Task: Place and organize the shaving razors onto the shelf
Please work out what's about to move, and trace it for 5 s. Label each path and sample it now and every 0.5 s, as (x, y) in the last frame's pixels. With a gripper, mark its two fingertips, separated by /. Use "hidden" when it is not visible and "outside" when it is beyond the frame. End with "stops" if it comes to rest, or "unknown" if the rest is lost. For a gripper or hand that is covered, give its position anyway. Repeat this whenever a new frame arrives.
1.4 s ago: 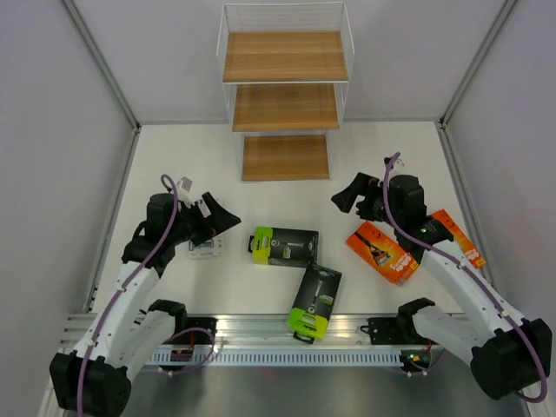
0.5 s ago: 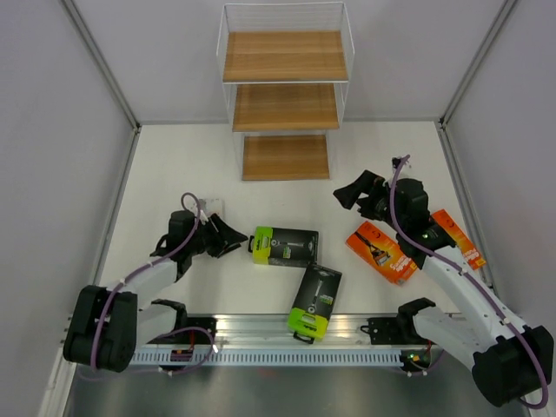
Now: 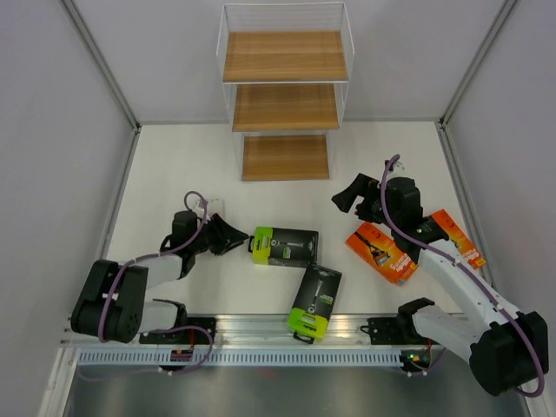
black and green razor box: (285, 247) (286, 247) (286, 247) (274, 229) (239, 181) (243, 197) (261, 211) (269, 215) (269, 214) (269, 211) (270, 200)
robot's left gripper: (243, 240)/(248, 236) (249, 245)/(252, 241) (251, 248)/(254, 246) (254, 240)/(254, 240) (247, 176)/(247, 176) (253, 189)/(253, 189) (255, 193)/(255, 193) (253, 196)/(253, 196) (231, 186)/(250, 202) (227, 198)/(247, 212) (215, 198)/(239, 203)
robot's right gripper: (334, 198)/(356, 206) (333, 198)/(354, 205) (332, 200)/(354, 208) (332, 205)/(353, 213) (323, 177)/(345, 175) (296, 169)/(307, 151) (263, 199)/(268, 178) (263, 199)/(267, 177) (269, 201)/(272, 181) (268, 193)/(268, 193) (271, 174)/(271, 174)

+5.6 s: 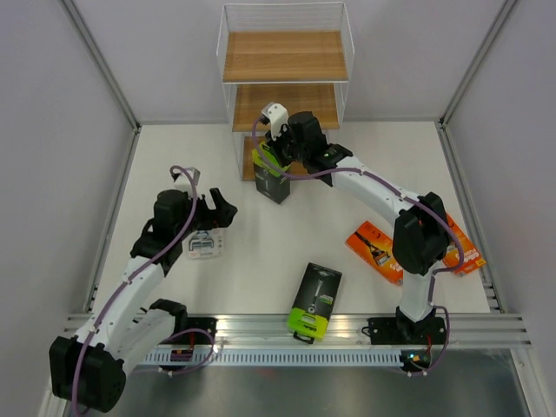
black and green razor box: (272, 172) (270, 163) (265, 164) (263, 163) (260, 162) (259, 162) (259, 162) (258, 161) (256, 159) (258, 154) (258, 152)
robot's left gripper: (210, 210)/(235, 208) (213, 209)/(237, 206) (220, 208)/(242, 205) (228, 211)/(248, 207) (242, 202)/(259, 198) (246, 193)/(262, 190) (232, 199)/(250, 193) (219, 216)/(238, 207) (211, 220)/(232, 211) (206, 221)/(228, 212) (204, 221)/(226, 213)
robot's right gripper: (271, 150)/(271, 150) (268, 137)/(268, 137) (262, 139)/(262, 139) (259, 137)/(259, 137) (242, 149)/(266, 135) (250, 153)/(276, 141) (267, 181)/(292, 173) (256, 181)/(281, 176) (255, 181)/(277, 176) (260, 170)/(275, 164) (262, 174)/(274, 165)

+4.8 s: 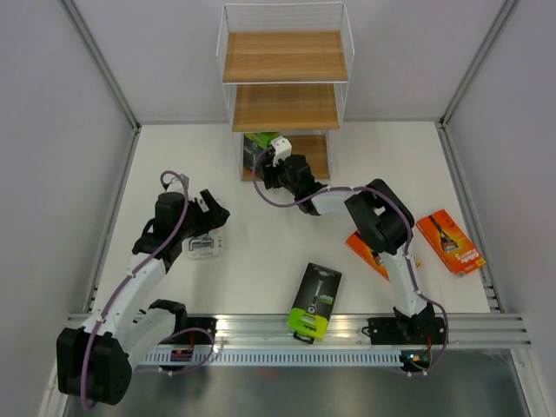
black and green razor box: (315, 301) (315, 301) (315, 301) (315, 301) (315, 301) (315, 301) (315, 301) (315, 301) (315, 301) (313, 295) (304, 270)
robot's left gripper: (205, 221)/(227, 213) (204, 221)/(226, 213) (203, 221)/(225, 213) (202, 222)/(225, 214) (202, 221)/(225, 214) (202, 220)/(225, 212) (209, 219)/(231, 212) (254, 238)/(274, 241) (279, 283)/(299, 287) (292, 291)/(309, 294) (296, 281)/(308, 282)
robot's right gripper: (262, 173)/(276, 165) (263, 172)/(273, 164) (266, 169)/(274, 161) (267, 162)/(273, 155) (263, 165)/(274, 154) (270, 178)/(284, 165) (281, 192)/(298, 181) (314, 222)/(332, 214) (335, 263)/(351, 263) (331, 279)/(342, 281) (319, 273)/(328, 275)

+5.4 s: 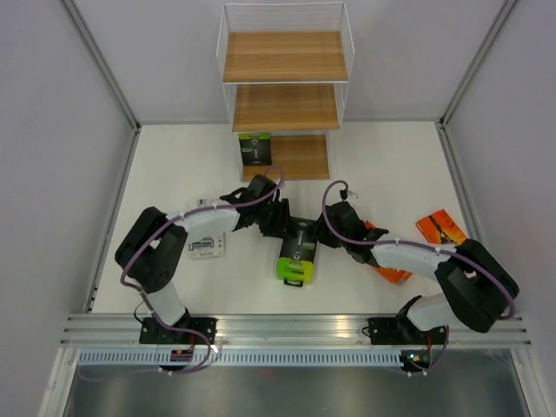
black and green razor box: (298, 251) (283, 237) (283, 237) (283, 237) (283, 240) (284, 236) (282, 223) (276, 211) (272, 212) (267, 212) (265, 212)
robot's left gripper: (287, 236)/(296, 235) (268, 206)/(285, 207) (242, 259)/(253, 252) (250, 254)/(257, 248) (245, 265)/(251, 261) (256, 256)/(256, 256) (255, 212)/(255, 212) (267, 189)/(267, 189) (276, 196)/(276, 196) (264, 196)/(264, 196) (246, 193)/(261, 197)
robot's right gripper: (307, 232)/(316, 236) (309, 214)/(323, 218) (295, 211)/(312, 210) (295, 216)/(306, 215) (304, 225)/(313, 225) (312, 236)/(321, 237) (316, 234)/(325, 235) (313, 225)/(323, 226) (314, 223)/(324, 223) (312, 222)/(323, 222) (305, 221)/(316, 222)

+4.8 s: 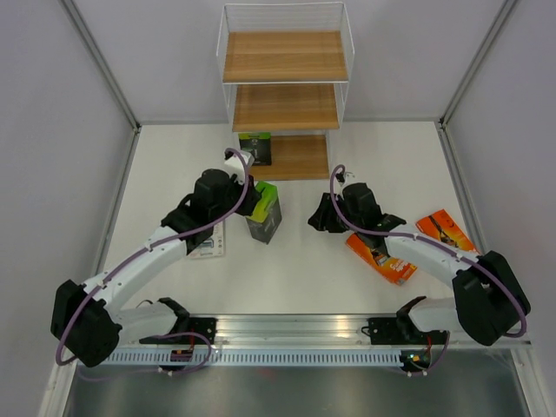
black and green razor box: (264, 212) (266, 213) (267, 213) (267, 210) (276, 191) (287, 171) (298, 161) (302, 159) stops
robot's left gripper: (257, 193)/(260, 195) (241, 197)/(258, 202) (253, 192)/(269, 199) (268, 188)/(268, 188) (274, 167)/(274, 167) (287, 144)/(287, 144) (299, 132)/(299, 132) (304, 132)/(304, 132) (304, 131)/(310, 134) (290, 129)/(305, 139) (274, 173)/(289, 179)
robot's right gripper: (309, 221)/(320, 222) (301, 218)/(311, 218) (294, 220)/(304, 220) (292, 222)/(303, 222) (309, 209)/(320, 209) (317, 211)/(328, 212) (317, 208)/(327, 209) (316, 208)/(326, 209) (313, 207)/(322, 208) (310, 205)/(320, 207) (314, 199)/(321, 200)

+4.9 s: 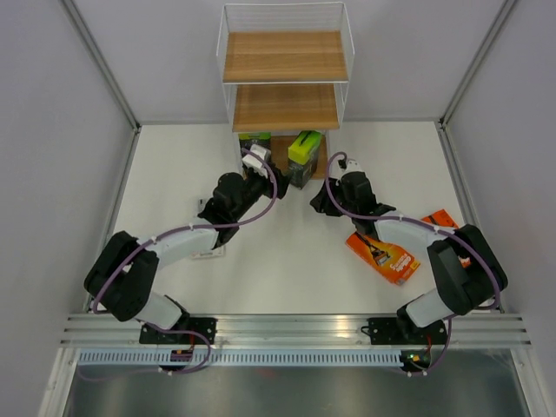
black and green razor box: (304, 159) (304, 159) (307, 157) (310, 154) (312, 152) stops
robot's left gripper: (276, 164)/(293, 172) (282, 180)/(285, 180) (287, 167)/(291, 167) (288, 162)/(292, 162) (288, 159)/(297, 159) (271, 171)/(283, 171) (253, 188)/(266, 188) (247, 193)/(259, 193) (246, 192)/(259, 192) (241, 198)/(254, 198) (240, 199)/(252, 199)
robot's right gripper: (312, 202)/(321, 203) (314, 192)/(314, 192) (306, 176)/(306, 176) (300, 171)/(300, 171) (297, 169)/(297, 169) (297, 168)/(297, 168) (288, 162)/(289, 163) (288, 156)/(289, 157) (285, 154)/(287, 155) (283, 166)/(296, 171) (287, 168)/(308, 169)

